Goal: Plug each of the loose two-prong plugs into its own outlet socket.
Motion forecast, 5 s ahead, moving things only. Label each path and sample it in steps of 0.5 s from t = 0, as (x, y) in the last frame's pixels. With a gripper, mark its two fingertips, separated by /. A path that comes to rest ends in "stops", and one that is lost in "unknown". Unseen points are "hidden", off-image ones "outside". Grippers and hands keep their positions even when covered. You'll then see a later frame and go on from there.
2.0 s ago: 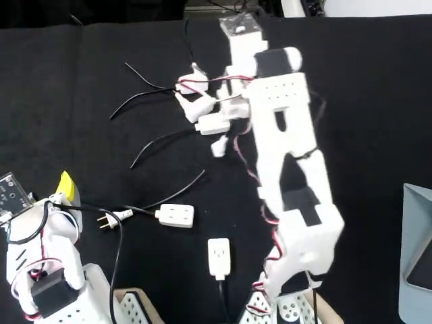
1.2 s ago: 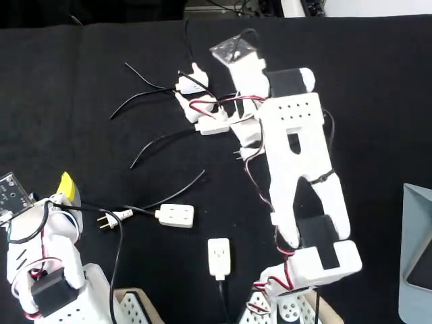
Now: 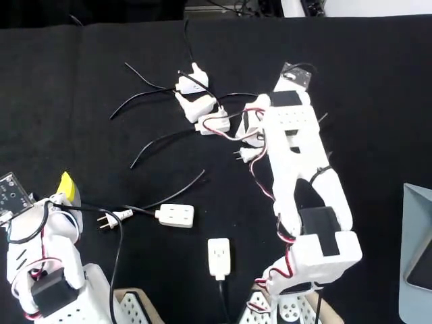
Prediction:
white two-prong plug with black cord: (249, 154) (249, 154) (248, 157) (250, 176) (256, 206) (261, 195) hidden hidden (167, 188) (198, 179) (218, 169)
left gripper: (65, 171)/(61, 174) (65, 171)/(61, 174) (65, 171)/(61, 174) (65, 171)/(61, 174) (65, 171)/(61, 174) (76, 169)/(66, 175) (121, 156)/(84, 162) (153, 165)/(116, 161) (180, 182)/(143, 167) (153, 179)/(116, 170) (159, 217)/(130, 198)
right gripper: (252, 144)/(264, 160) (250, 148)/(257, 159) (248, 149)/(256, 157) (249, 168)/(258, 172) (252, 197)/(261, 199) (256, 187)/(266, 188) (230, 162)/(238, 158) (190, 180)/(199, 173) (166, 192)/(175, 182) (194, 182)/(203, 173) (214, 172)/(223, 166)

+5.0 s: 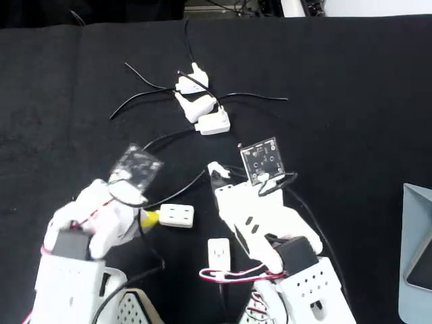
white outlet socket with black cord: (175, 215) hidden hidden hidden hidden (170, 178) (170, 178) (170, 178) (172, 179) (172, 179) (167, 182)
left gripper: (159, 217)/(130, 198) (167, 216)/(144, 198) (174, 215)/(158, 197) (173, 210)/(164, 194) (161, 193)/(152, 181) (146, 174)/(132, 168) (126, 180)/(119, 180) (119, 180)/(115, 182) stops
right gripper: (214, 172)/(223, 166) (217, 172)/(226, 166) (219, 172)/(229, 166) (221, 171)/(230, 165) (218, 171)/(228, 166) (211, 173)/(221, 167) (188, 171)/(197, 166) (180, 172)/(188, 167) (181, 172)/(189, 167) (179, 173)/(188, 167) (170, 174)/(178, 168)

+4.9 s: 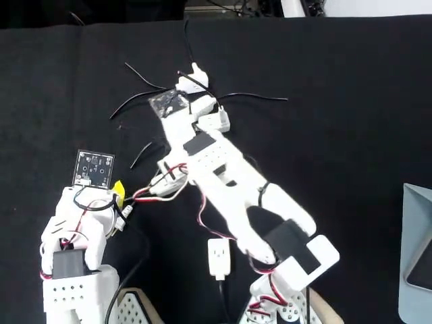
white outlet socket with black cord: (167, 182) (166, 182) (175, 133) (159, 124) (163, 124) stops
white two-prong plug with black cord: (119, 220) (119, 220) (119, 220) (119, 220) (119, 220) (119, 220) (135, 209) (151, 196) (170, 180) (188, 164) (191, 161)
right gripper: (170, 174)/(179, 168) (168, 172)/(177, 167) (180, 126)/(188, 121) (165, 117)/(173, 113) (165, 122)/(180, 119) (162, 143)/(172, 146) (177, 140)/(186, 142) (188, 140)/(196, 143) (193, 144)/(201, 148) (198, 148)/(207, 153) (193, 151)/(206, 159)

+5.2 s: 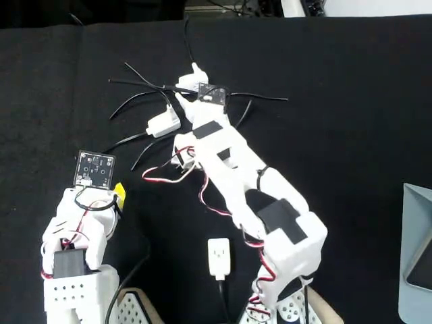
white two-prong plug with black cord: (191, 161) hidden (193, 166) (236, 183) (245, 195) (245, 194) (250, 182) hidden (286, 136) (305, 131) (316, 128)
left gripper: (119, 182)/(115, 184) (119, 182)/(115, 184) (119, 182)/(115, 184) (119, 182)/(115, 184) (120, 184)/(115, 185) (120, 184)/(115, 185) (123, 186)/(117, 186) (160, 210)/(141, 198) (183, 222)/(154, 202) (214, 246)/(186, 227) (235, 259)/(205, 247)
right gripper: (191, 152)/(205, 160) (185, 150)/(193, 155) (192, 157)/(200, 161) (232, 176)/(240, 178) (242, 188)/(250, 190) (241, 186)/(250, 187) (246, 174)/(254, 175) (260, 152)/(269, 151) (274, 139)/(284, 141) (295, 129)/(306, 135) (305, 126)/(316, 132)

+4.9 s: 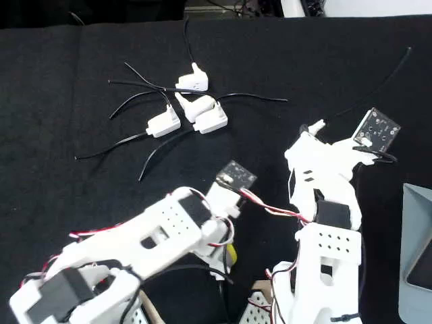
white outlet socket with black cord: (219, 258) (207, 262) (170, 212) (163, 198) (164, 199) (166, 201) (157, 193) (150, 180) (157, 184) (166, 194) (175, 199)
left gripper: (235, 261)/(206, 248) (234, 254)/(204, 244) (194, 203)/(171, 194) (186, 189)/(163, 180) (181, 199)/(160, 188) (177, 210)/(158, 196) (171, 197)/(149, 184) (155, 180)/(135, 171) (163, 186)/(143, 176) (179, 199)/(157, 186) (188, 208)/(166, 192)

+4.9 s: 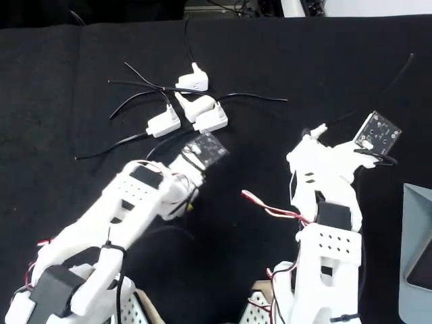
white two-prong plug with black cord: (317, 132) (284, 140) (217, 165) (182, 184) hidden (184, 185) (182, 181) (181, 180) (179, 174) (181, 172) (184, 172)
white outlet socket with black cord: (174, 201) (176, 193) stops
left gripper: (191, 209)/(168, 194) (173, 198)/(155, 183) (149, 176)/(134, 173) (135, 163)/(113, 167) (163, 176)/(133, 168) (157, 175)/(121, 169) (134, 167)/(97, 171) (126, 165)/(90, 172) stops
right gripper: (306, 129)/(317, 136) (273, 142)/(285, 143) (208, 174)/(220, 167) (175, 192)/(186, 182) (173, 199)/(183, 189) (175, 198)/(185, 187) (175, 186)/(187, 177) (174, 181)/(187, 175) (172, 175)/(186, 170) (174, 174)/(188, 168) (177, 173)/(190, 168)

